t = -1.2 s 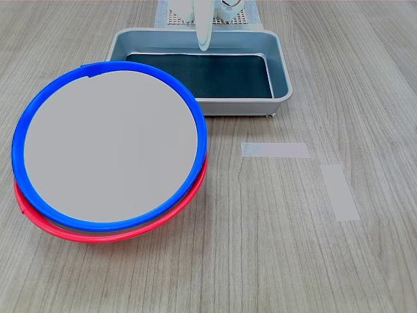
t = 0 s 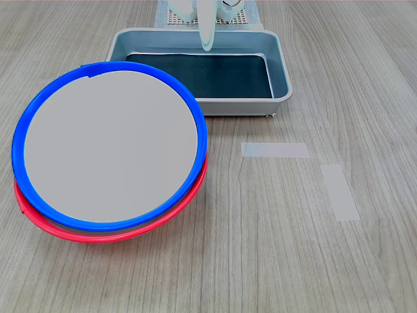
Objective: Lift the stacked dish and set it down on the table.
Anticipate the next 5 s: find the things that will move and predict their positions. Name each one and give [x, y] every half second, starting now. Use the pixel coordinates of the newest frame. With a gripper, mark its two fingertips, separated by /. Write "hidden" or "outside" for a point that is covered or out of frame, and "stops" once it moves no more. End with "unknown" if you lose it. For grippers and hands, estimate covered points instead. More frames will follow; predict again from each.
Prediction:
blue-rimmed white bowl: [109, 146] [109, 146] [109, 146] [142, 148] [224, 158] [306, 167] stops
white robot gripper: [207, 45]/[207, 50] [166, 38]/[167, 41] [134, 71]/[136, 67] [148, 82]/[150, 75] [210, 72]/[209, 68] [272, 62]/[268, 61] [239, 79]/[239, 76] outside [195, 42]/[196, 48] [199, 43]/[200, 49] [203, 44]/[203, 50]

